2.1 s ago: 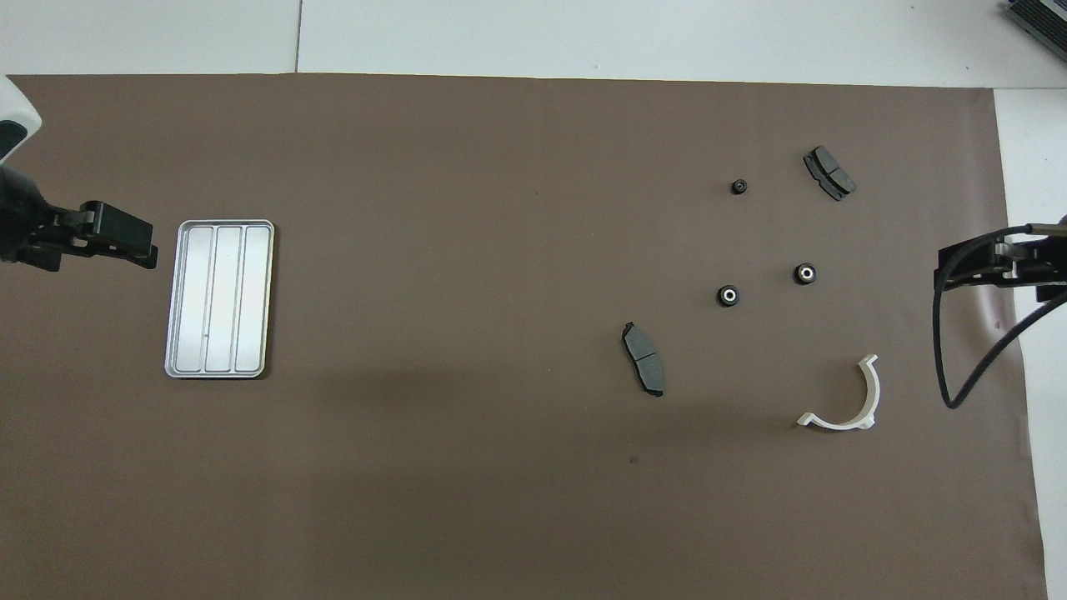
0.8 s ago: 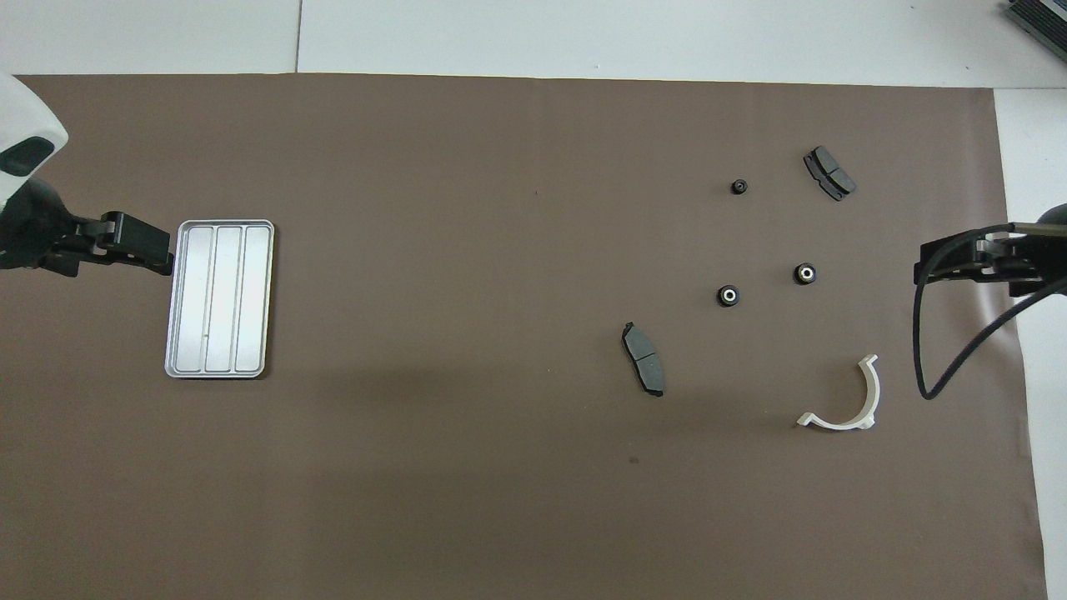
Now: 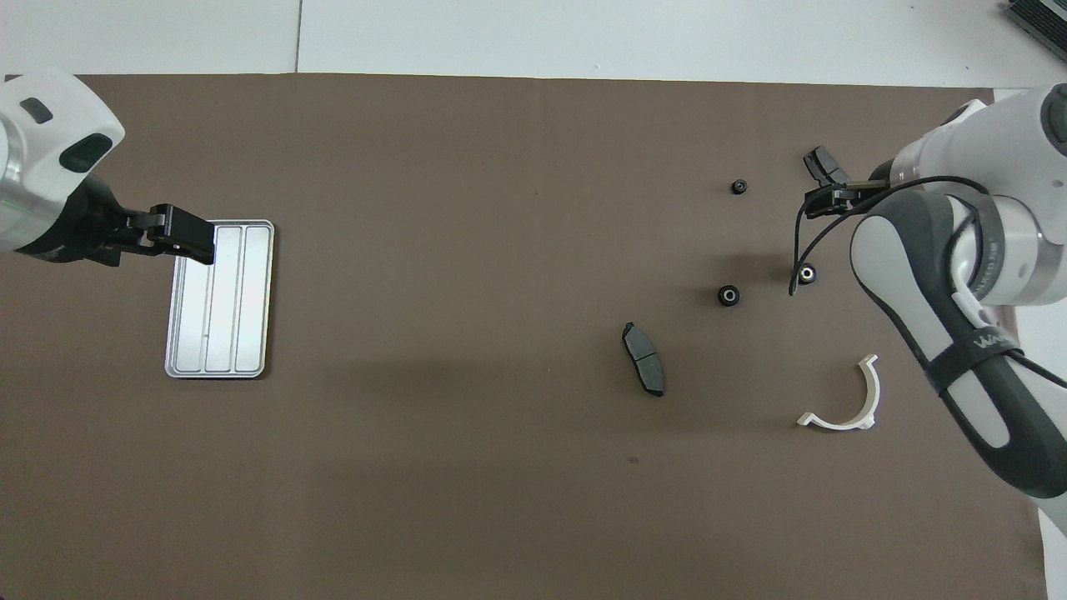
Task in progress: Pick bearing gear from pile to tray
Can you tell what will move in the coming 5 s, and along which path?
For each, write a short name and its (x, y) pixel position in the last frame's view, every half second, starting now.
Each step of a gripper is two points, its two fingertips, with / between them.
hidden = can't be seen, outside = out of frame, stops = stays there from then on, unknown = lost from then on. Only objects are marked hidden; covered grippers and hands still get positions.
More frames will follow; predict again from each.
robot's right gripper: (878, 211)/(814, 210) (854, 235)/(795, 236) (840, 260)/(783, 262) (829, 269)/(788, 272) (825, 274)/(788, 277) (815, 276)/(795, 277) (826, 260)/(804, 259) (707, 257)/(685, 251) (593, 276)/(573, 267) (521, 289)/(502, 279) (531, 293)/(489, 272)

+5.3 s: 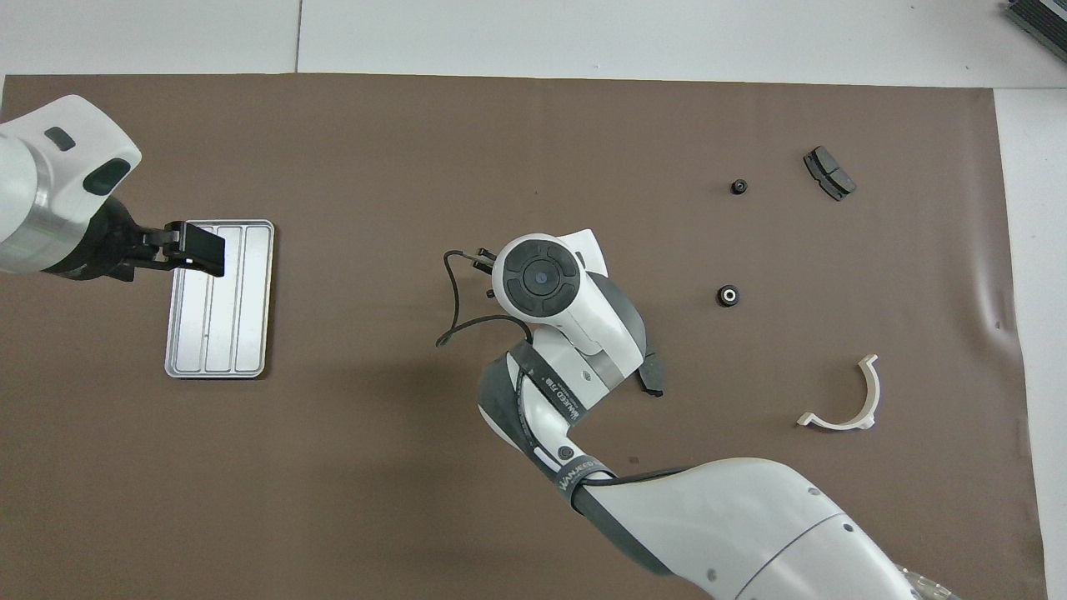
robot's left gripper: (235, 257)/(150, 267) (384, 251)/(308, 264) (475, 248)/(406, 260) (525, 249)/(462, 258) (532, 252)/(473, 260) (541, 273)/(483, 277) (541, 276)/(483, 278) (539, 278)/(483, 279) (534, 282)/(484, 282) (523, 280)/(497, 280) (520, 280)/(499, 280)
robot's right gripper: (584, 272)/(529, 250) (732, 247)/(669, 243) (757, 273)/(699, 276) (766, 293)/(711, 297) (750, 298)/(710, 302) (740, 299)/(720, 300) (738, 297)/(718, 299) (738, 297)/(717, 299) (738, 294)/(718, 296) stops

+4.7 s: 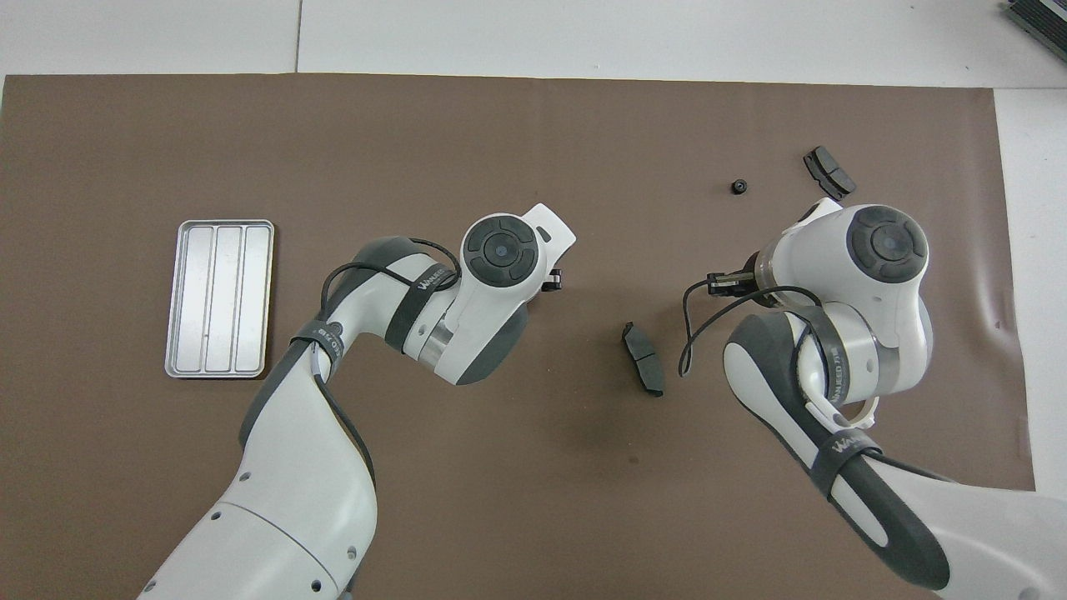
black bearing gear: hidden hidden (338, 243) (304, 254) (244, 271) (230, 278) (233, 285) hidden hidden (233, 285) (233, 285)
robot's left gripper: (520, 280)/(499, 280) (508, 276)/(487, 277) (408, 236)/(384, 236) (297, 246)/(274, 244) (249, 262)/(226, 259) (239, 275)/(215, 272) (260, 256)/(202, 249) (411, 250)/(351, 255) (512, 273)/(451, 281) (536, 276)/(479, 283) (532, 284)/(481, 290)
robot's right gripper: (744, 288)/(722, 289) (743, 288)/(722, 289) (682, 291)/(660, 289) (552, 294)/(531, 286) (517, 302)/(497, 295) (542, 302)/(491, 286) (690, 223)/(631, 206) (774, 183)/(716, 176) (767, 172)/(716, 169) (756, 175)/(729, 173) (751, 181)/(724, 179)

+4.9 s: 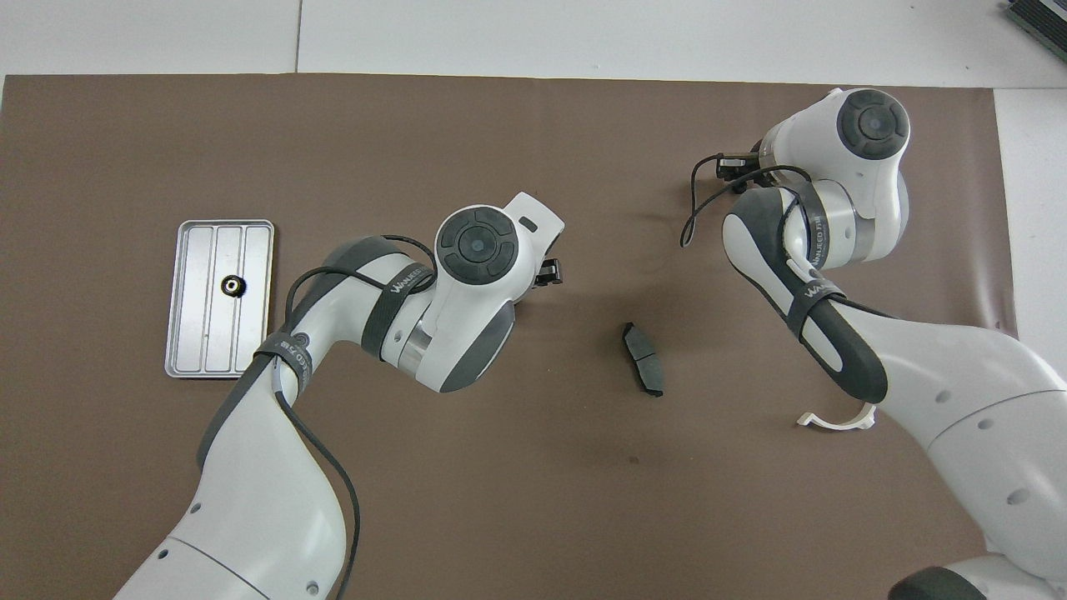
black bearing gear: hidden hidden hidden hidden hidden (305, 228) (240, 258) (204, 293) hidden hidden hidden
small black bearing gear: (739, 187) (739, 187) (739, 187) hidden hidden hidden hidden hidden hidden (505, 297) (505, 297)
robot's left gripper: (532, 279)/(480, 285) (534, 289)/(484, 295) (527, 292)/(488, 295) (520, 292)/(499, 294) (485, 263)/(463, 266) (329, 218)/(306, 220) (230, 265)/(209, 262) (199, 307)/(179, 301) (205, 311)/(164, 298) (300, 265)/(238, 261) (425, 260)/(363, 269)
robot's right gripper: (751, 180)/(724, 178) (751, 181)/(724, 179) (747, 183)/(732, 182) (745, 191)/(731, 189) (764, 189)/(748, 188) (667, 221)/(651, 217) (548, 266)/(534, 260) (516, 292)/(502, 287) (524, 295)/(497, 284) (586, 259)/(532, 238) (754, 202)/(688, 190)

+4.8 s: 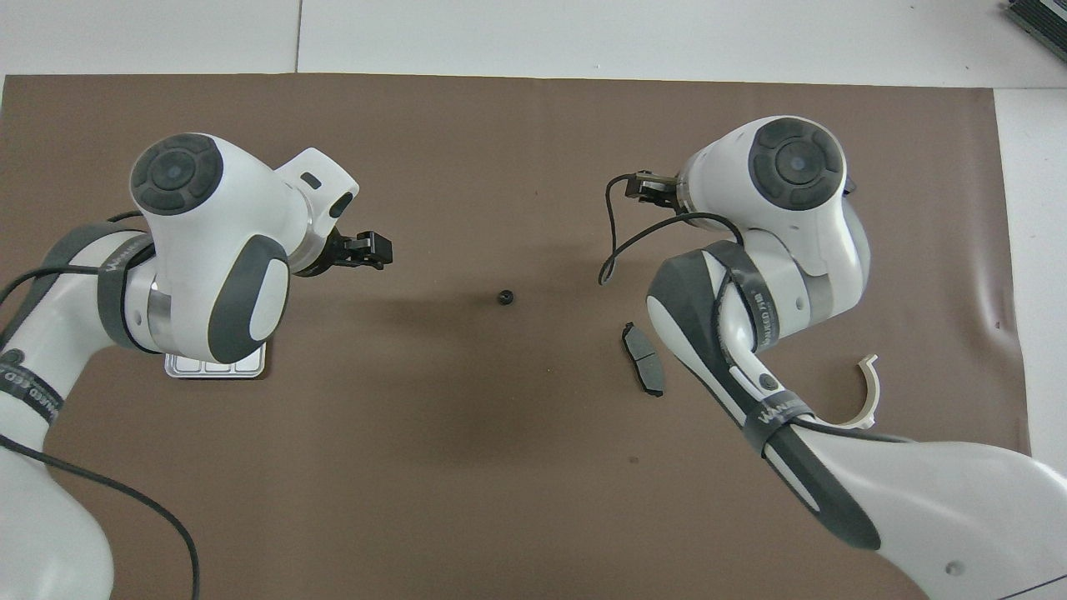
small black bearing gear: (505, 297) (505, 297) (505, 297) hidden hidden hidden hidden hidden hidden (260, 250) (223, 260)
robot's left gripper: (374, 257)/(310, 262) (485, 256)/(426, 268) (520, 262)/(464, 273) (527, 274)/(478, 283) (528, 289)/(484, 296) (528, 294)/(489, 300) (523, 299)/(495, 303) (515, 300)/(503, 302) (494, 285)/(482, 287) (325, 231)/(313, 232) (221, 255)/(209, 253)
robot's right gripper: (704, 211)/(642, 196) (788, 203)/(720, 191) (863, 211)/(786, 197) (994, 250)/(905, 240) (1048, 288)/(953, 277) (1039, 293)/(945, 283) (1056, 302)/(961, 289) stops

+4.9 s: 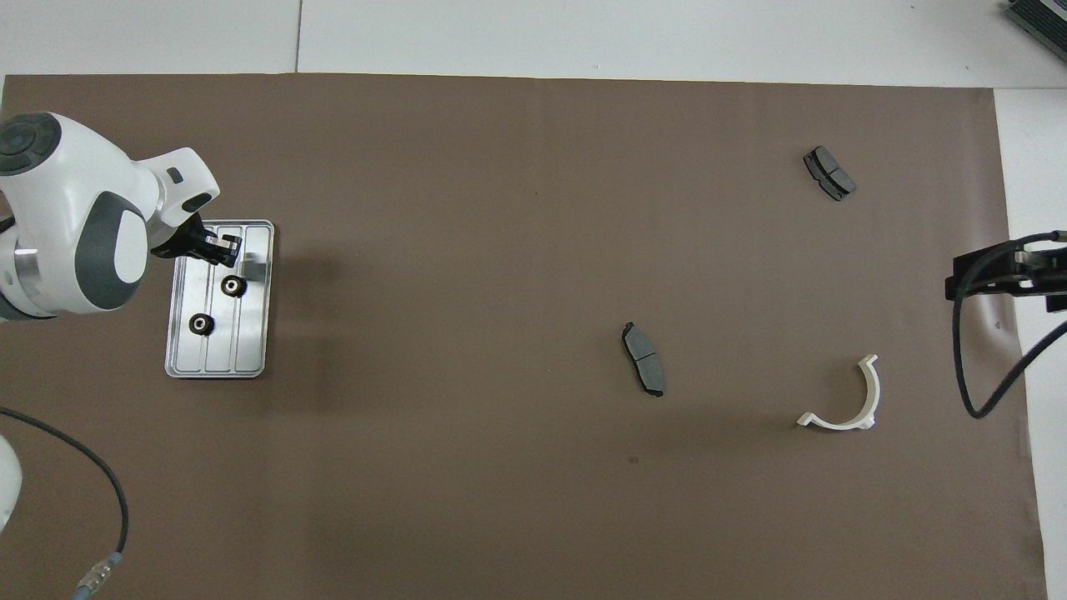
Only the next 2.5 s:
robot's left gripper: (228, 253)/(215, 252) (212, 259)/(193, 257) (198, 233)/(133, 227) (151, 221)/(65, 212) (102, 265)/(4, 256) (98, 271)/(1, 262)

